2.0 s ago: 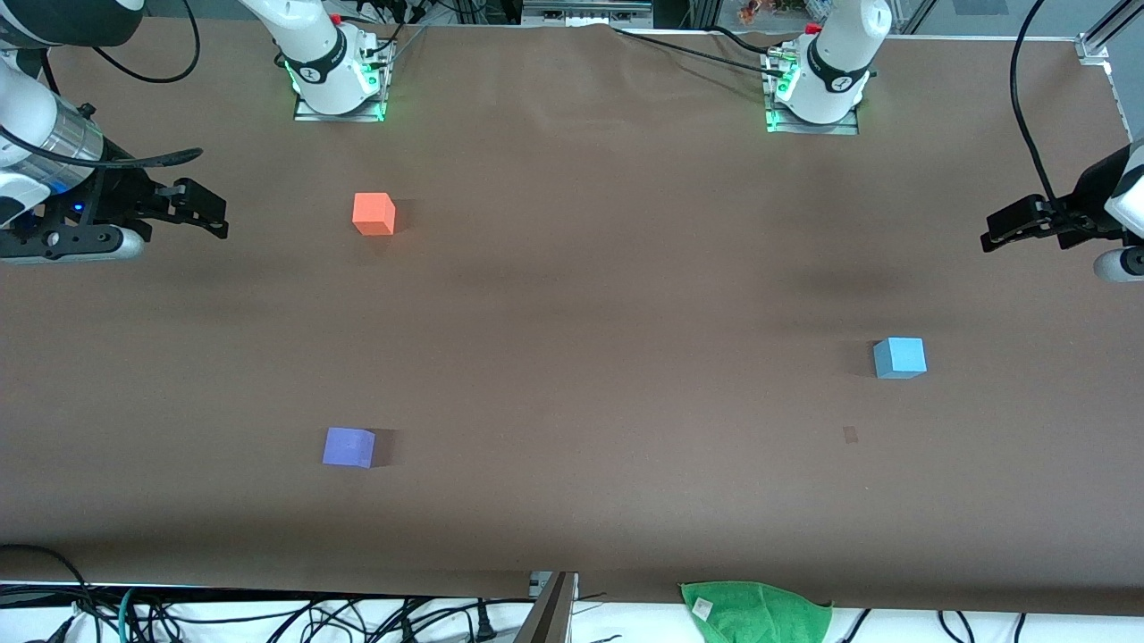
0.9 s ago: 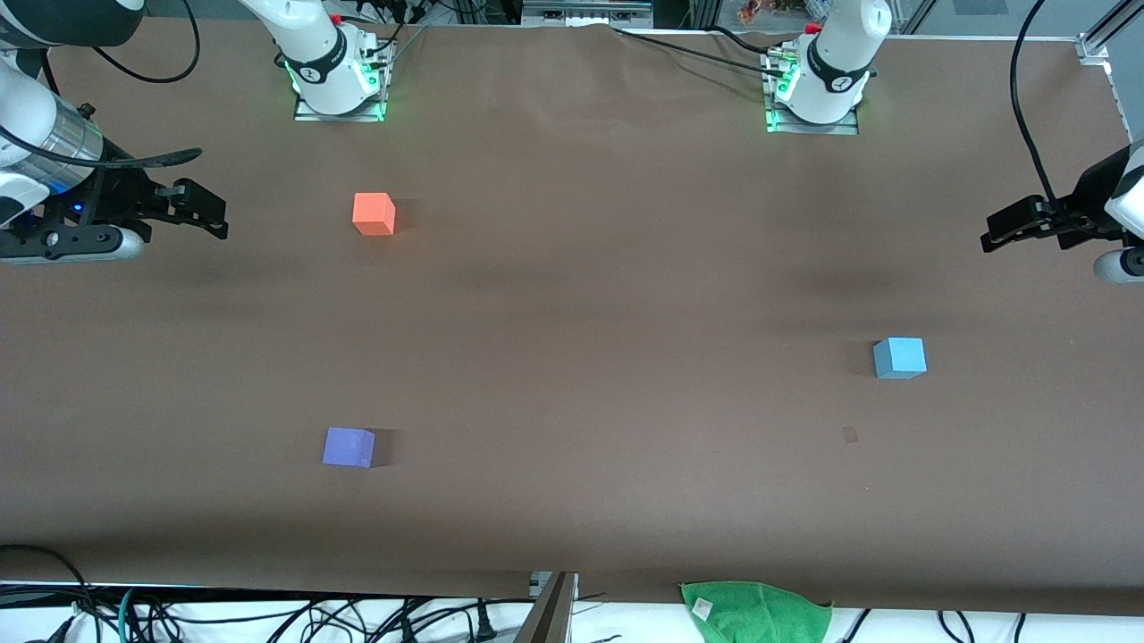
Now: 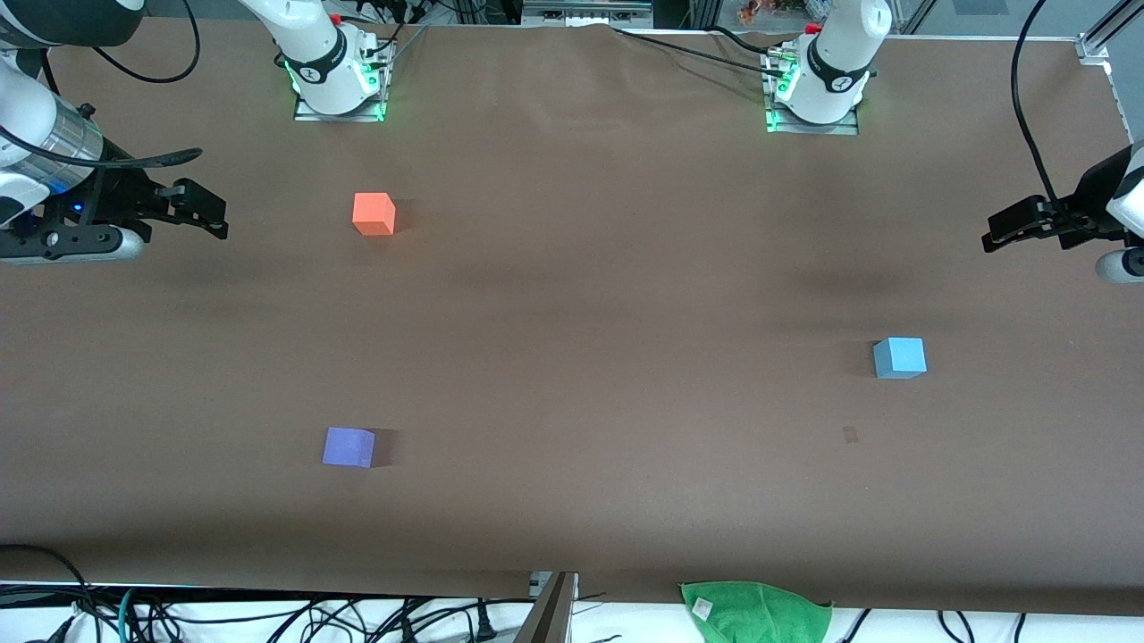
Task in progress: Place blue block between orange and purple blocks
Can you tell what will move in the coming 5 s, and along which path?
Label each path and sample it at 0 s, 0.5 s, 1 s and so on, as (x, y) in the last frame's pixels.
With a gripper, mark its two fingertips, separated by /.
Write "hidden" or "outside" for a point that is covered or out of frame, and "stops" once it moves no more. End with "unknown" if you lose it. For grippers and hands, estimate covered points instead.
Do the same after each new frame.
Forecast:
robot's left gripper: (987, 245)/(1058, 241) (988, 245)/(1059, 241) (987, 248)/(1057, 244) (987, 252)/(1056, 247) (933, 308)/(993, 304) (901, 356)/(954, 353) (891, 362)/(941, 360) (888, 361)/(937, 361) (883, 361)/(931, 362) (881, 359)/(928, 360) (885, 357)/(917, 361)

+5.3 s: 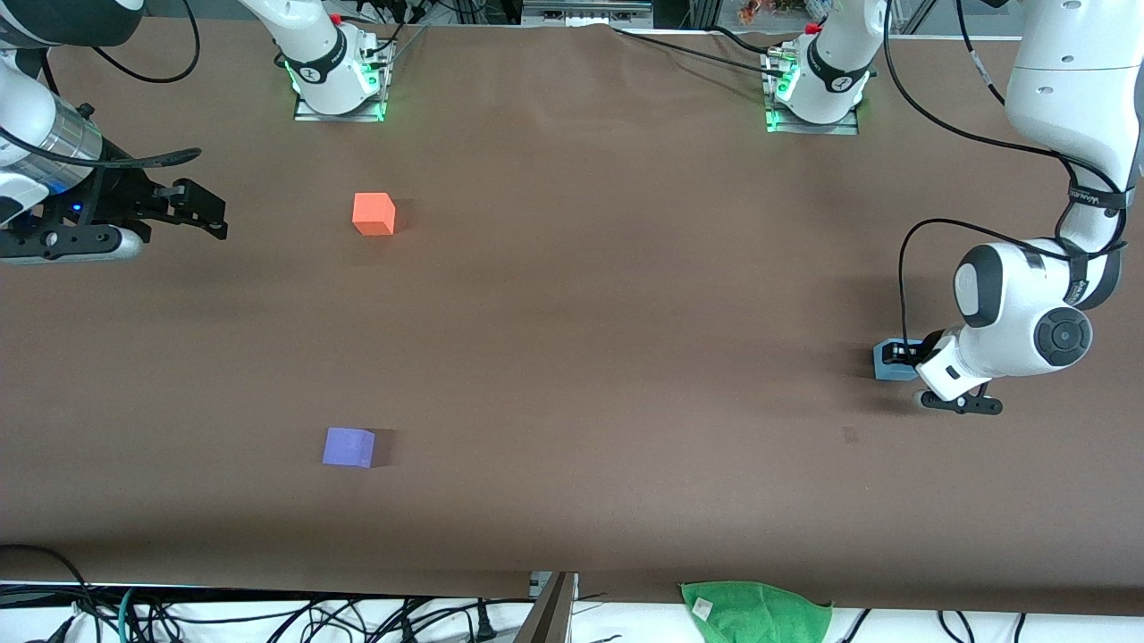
light blue block: (899, 357) hidden hidden hidden hidden hidden (556, 327) (556, 327) hidden hidden hidden
robot's left gripper: (886, 360)/(915, 363) (810, 374)/(840, 377) (650, 340)/(680, 337) (568, 335)/(597, 333) (539, 326)/(570, 322) (530, 329)/(578, 323) (613, 376)/(666, 362) (757, 384)/(816, 379) (865, 374)/(929, 366) (954, 285)/(1025, 276) (969, 233)/(1038, 230)
robot's right gripper: (152, 236)/(222, 232) (152, 236)/(221, 233) (151, 236)/(221, 233) (151, 236)/(221, 233) (152, 236)/(221, 233) (167, 250)/(234, 247) (229, 283)/(286, 279) (431, 314)/(482, 305) (529, 332)/(575, 319) (531, 339)/(575, 325) (493, 359)/(523, 353)

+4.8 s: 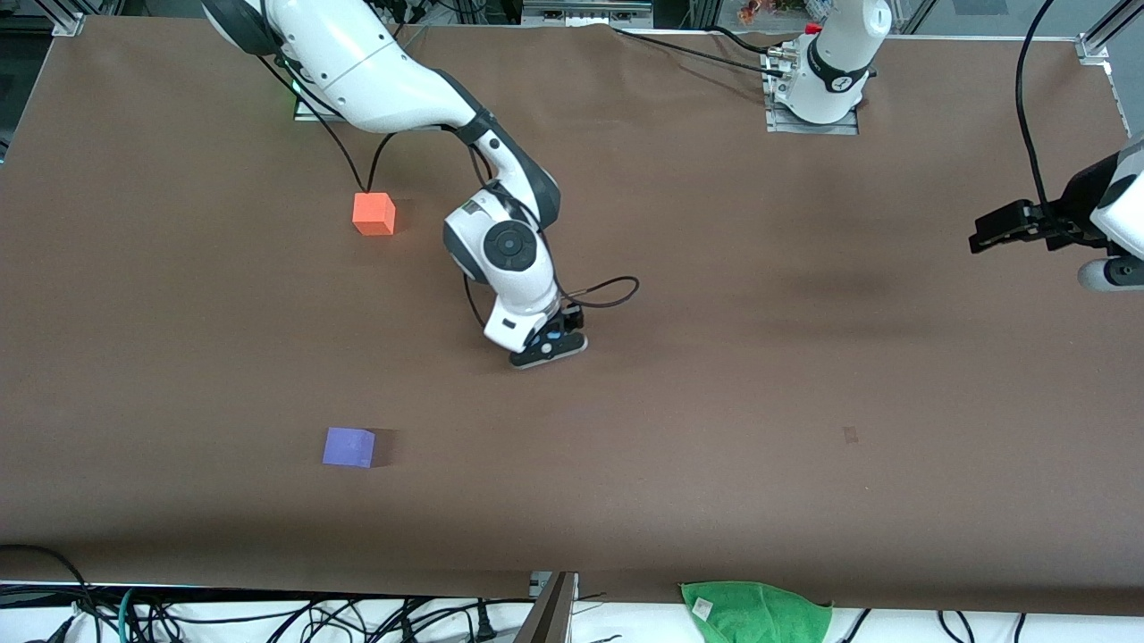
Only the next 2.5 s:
light blue block: hidden (381, 357) (376, 345) (370, 331) (365, 318) (365, 318)
robot's left gripper: (973, 246)/(1044, 243) (964, 219)/(1034, 216) (975, 208)/(1046, 205) (972, 211)/(1043, 208) (972, 220)/(1044, 217) (973, 220)/(1044, 217)
robot's right gripper: (529, 344)/(566, 334) (387, 368)/(420, 363) (350, 334)/(377, 332) (349, 326)/(379, 325) (282, 343)/(332, 344) (211, 279)/(275, 279)

